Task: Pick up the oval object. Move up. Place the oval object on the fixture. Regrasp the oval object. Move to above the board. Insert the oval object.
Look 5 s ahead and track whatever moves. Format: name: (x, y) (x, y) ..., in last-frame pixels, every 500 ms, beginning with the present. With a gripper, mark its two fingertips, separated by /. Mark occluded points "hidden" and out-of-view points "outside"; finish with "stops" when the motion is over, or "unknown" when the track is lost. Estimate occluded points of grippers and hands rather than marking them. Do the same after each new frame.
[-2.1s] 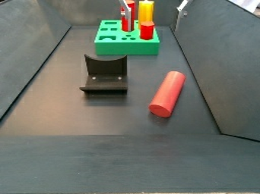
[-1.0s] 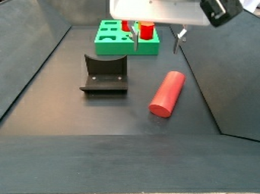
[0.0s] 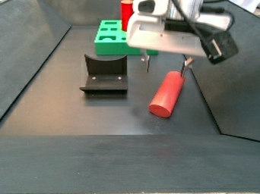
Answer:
red oval peg: (167, 94) (167, 94) (168, 94) (168, 94) (168, 94) (170, 90) (171, 79) (174, 66) (175, 53) (176, 40) (164, 36)
gripper: (148, 72)/(179, 76) (153, 78)/(183, 82) (154, 86)/(183, 90) (162, 87)/(175, 88) (163, 86)/(176, 88) (162, 83)/(175, 85) (164, 71)/(178, 73) (165, 59)/(180, 61) (169, 43)/(185, 44) (170, 27)/(187, 29) (148, 34)/(163, 34)

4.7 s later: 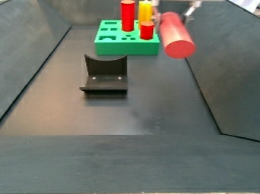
red oval peg: (176, 35) (155, 37) (135, 38) (118, 32) (106, 22) (107, 26) (108, 34) (109, 42) (107, 53) (105, 61) (106, 60)
gripper: (161, 32)/(176, 32) (140, 35)/(154, 35) (122, 37)/(136, 37) (104, 22)/(119, 22) (99, 15)/(113, 15) (99, 13)/(114, 13) (100, 11)/(115, 10) (101, 23)/(115, 23) (102, 44)/(115, 44) (94, 46)/(121, 46) (90, 26)/(120, 26)

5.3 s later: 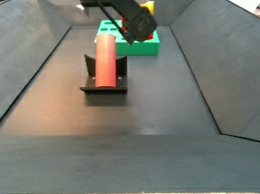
gripper: (89, 14)/(121, 14) (106, 16)/(137, 15) (124, 17)/(156, 17) (134, 36)/(161, 39) (135, 38)/(158, 44) (138, 39)/(155, 46) (140, 41)/(149, 45) (143, 42)/(146, 44) (135, 43)/(135, 44) (124, 43)/(123, 44) (116, 43)/(113, 43)

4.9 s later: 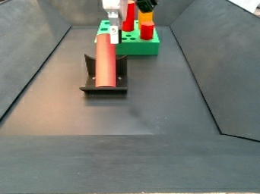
red oval peg: (106, 60) (106, 60) (106, 60) (106, 60) (106, 60) (106, 60) (106, 60) (106, 60) (105, 58) (103, 49) (101, 40)
gripper: (118, 43)/(115, 43) (112, 43)/(108, 43) (108, 43)/(103, 43) (108, 43)/(103, 43) (108, 43)/(103, 43) (108, 43)/(103, 43) (108, 43)/(103, 43) (108, 43)/(103, 43) (108, 43)/(103, 43) (108, 43)/(103, 43) (104, 38)/(101, 38)

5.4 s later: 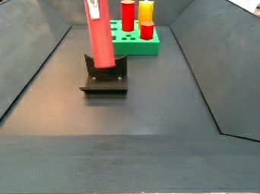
red oval peg: (100, 32) (96, 13) (91, 2) (90, 0) hidden hidden hidden hidden hidden hidden hidden
gripper: (100, 20)/(96, 19) outside outside outside outside outside outside outside outside outside outside

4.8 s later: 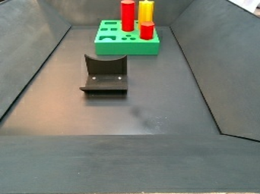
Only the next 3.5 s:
red oval peg: hidden hidden hidden (127, 0) (127, 2) (126, 3) (126, 6) (127, 8)

